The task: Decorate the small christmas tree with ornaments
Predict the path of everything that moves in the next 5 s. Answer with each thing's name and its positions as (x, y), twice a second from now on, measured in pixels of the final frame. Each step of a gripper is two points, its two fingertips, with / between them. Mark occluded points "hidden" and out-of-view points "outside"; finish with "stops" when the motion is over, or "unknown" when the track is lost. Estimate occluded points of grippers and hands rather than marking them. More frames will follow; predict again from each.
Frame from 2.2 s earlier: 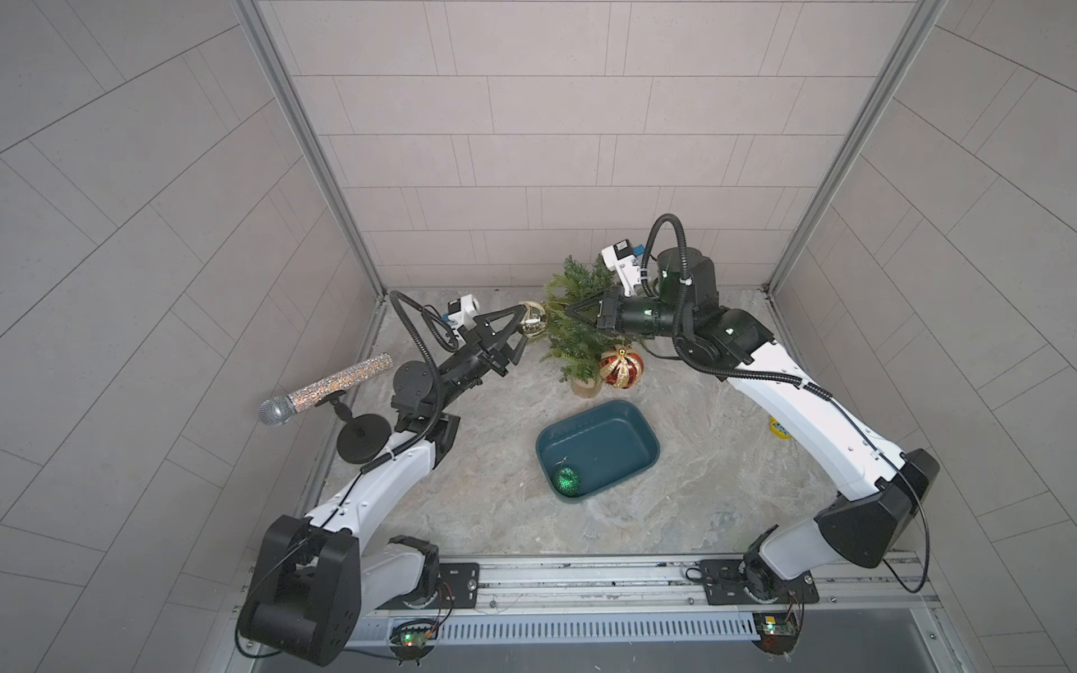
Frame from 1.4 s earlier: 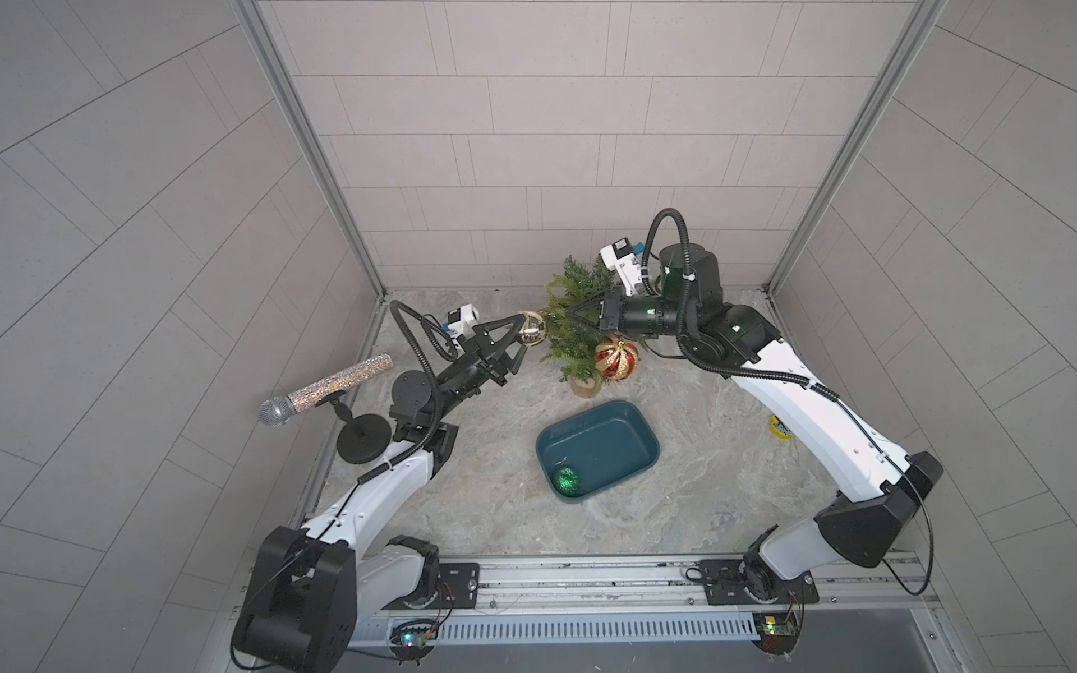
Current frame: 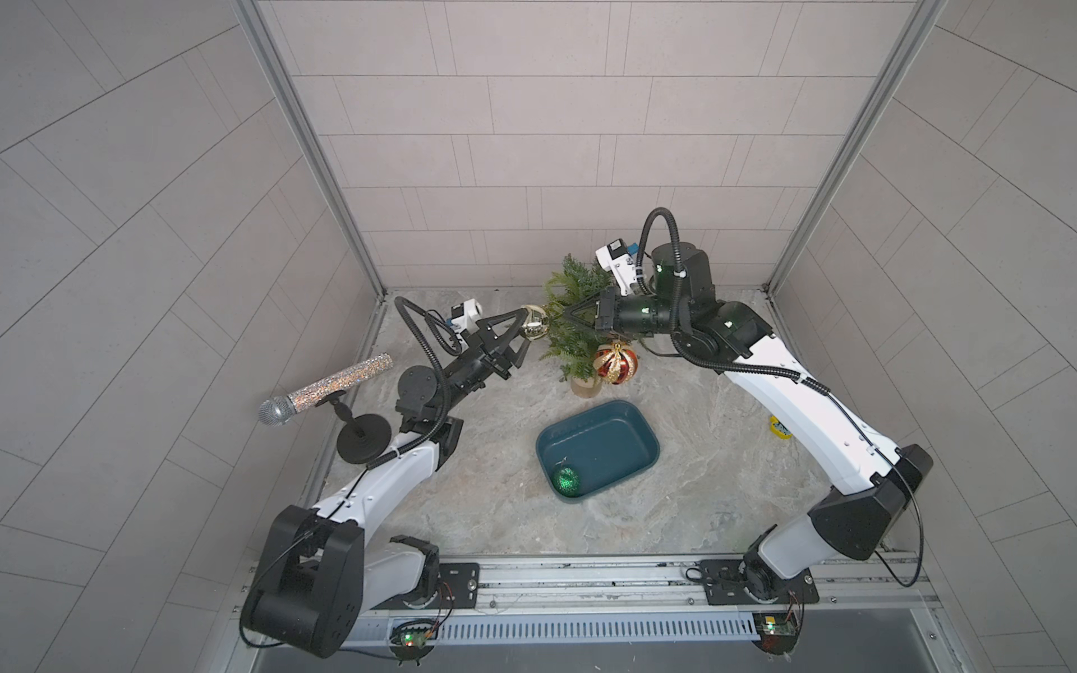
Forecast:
gold ball ornament: (532, 321) (535, 316) (537, 316) (537, 321) (538, 330) (538, 335) (538, 335) (530, 350) (522, 365) (501, 380) (490, 384)
left gripper: (527, 311)/(528, 335) (530, 306)/(534, 331) (532, 306)/(535, 330) (532, 311)/(535, 335) (533, 320)/(535, 344) (533, 324)/(536, 348) (532, 323)/(537, 348) (529, 328)/(538, 350) (527, 333)/(538, 352) (527, 350)/(528, 372) (491, 348)/(496, 363)
right gripper: (562, 308)/(565, 315) (562, 310)/(565, 316) (562, 310)/(565, 316) (562, 309)/(565, 316) (562, 308)/(565, 315) (563, 307)/(566, 314) (564, 305)/(567, 311) (564, 299)/(567, 306) (564, 294)/(567, 301) (564, 294)/(567, 301) (618, 301)/(619, 308)

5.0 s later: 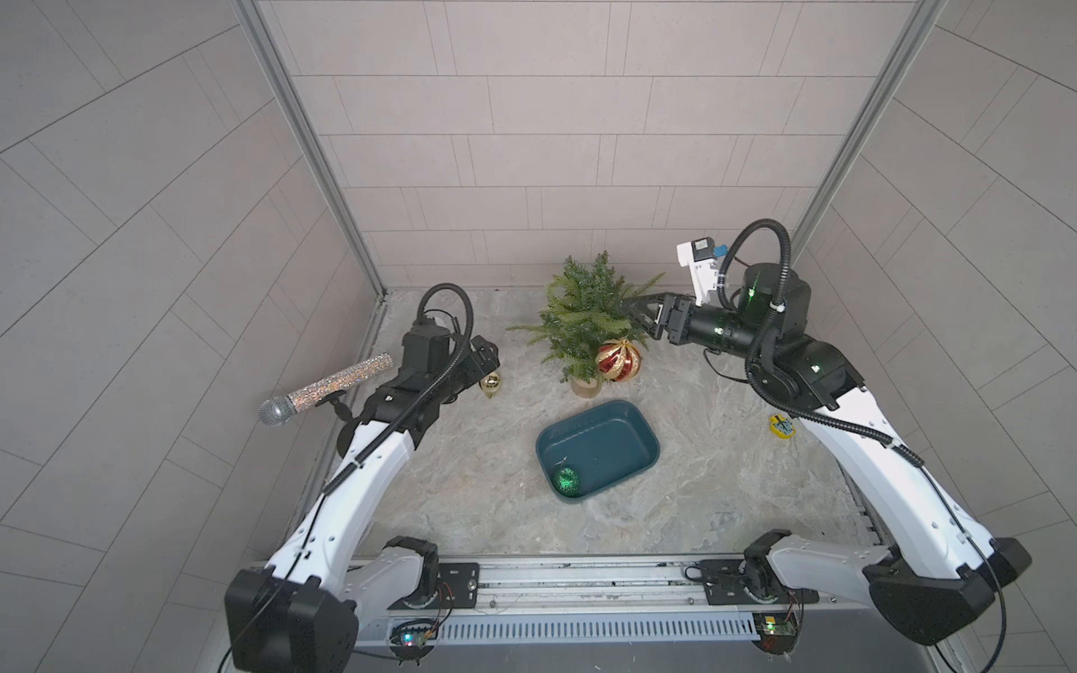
gold ball ornament: (490, 384) (490, 384) (490, 385) hidden hidden hidden hidden (532, 280) (542, 286) (551, 292) (561, 296)
left gripper: (491, 348)/(496, 363) (497, 362)/(487, 376) (502, 376)/(478, 388) (500, 373)/(474, 384) (496, 367)/(471, 377) (513, 334)/(493, 344) (529, 301)/(516, 311) (544, 276)/(535, 286) (554, 282)/(546, 292) (564, 289)/(556, 299) (574, 295)/(566, 305)
right gripper: (618, 301)/(619, 308) (639, 320)/(641, 326) (660, 339)/(662, 345) (665, 344)/(666, 349) (665, 345)/(666, 350) (665, 350)/(667, 355) (666, 356)/(668, 361) stops

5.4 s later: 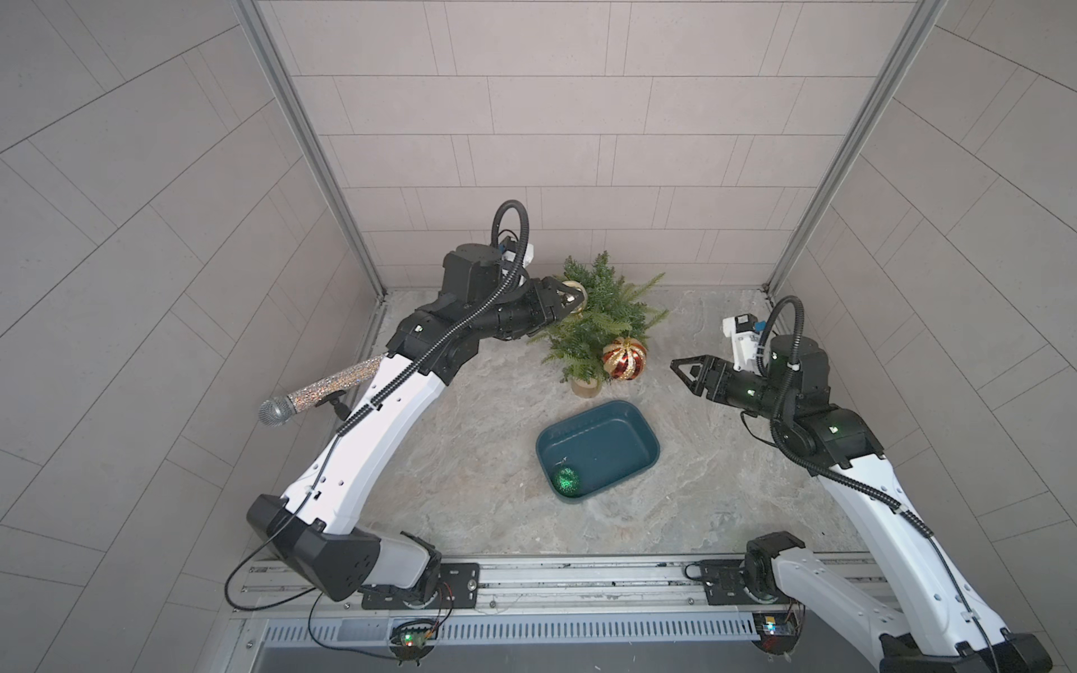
gold ball ornament: (569, 298) (567, 303) (564, 380) (564, 379) (564, 379) (564, 379) (564, 379) (564, 379) (564, 379) (564, 379) hidden
left gripper: (584, 296)/(576, 306) (582, 299)/(574, 310) (591, 305)/(579, 316) (564, 345)/(554, 353) (572, 405)/(558, 414) (581, 464)/(563, 474) (580, 478)/(558, 485) (576, 484)/(550, 483) (571, 489)/(550, 480) (575, 467)/(556, 461) (581, 434)/(563, 433)
right gripper: (670, 362)/(671, 367) (668, 363)/(670, 368) (670, 365)/(671, 370) (670, 375)/(671, 380) (668, 397)/(670, 402) (667, 418)/(668, 423) (666, 422)/(668, 427) (666, 422)/(668, 427) (666, 422)/(668, 427) (666, 417)/(668, 422) (667, 399)/(669, 404)

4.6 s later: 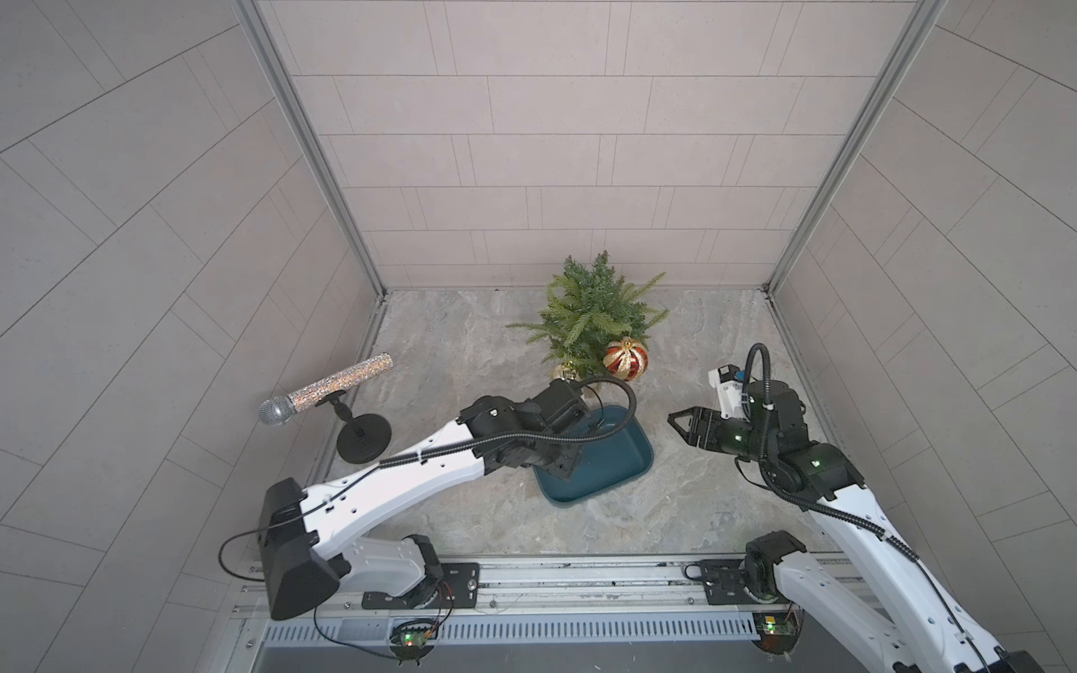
green ball ornament: hidden hidden hidden (592, 293) (593, 282) (598, 271) (603, 275) (599, 289) (591, 305) (580, 333) (567, 368)
left gripper: (576, 461)/(557, 456) (583, 427)/(564, 427) (595, 361)/(576, 367) (603, 302)/(584, 312) (605, 273)/(587, 284) (611, 262)/(591, 274) (616, 266)/(596, 278) (613, 280)/(592, 291) (604, 298)/(584, 308) (600, 306)/(579, 317) (597, 310)/(576, 320)
right gripper: (666, 416)/(668, 421) (668, 395)/(669, 400) (667, 378)/(669, 383) stops

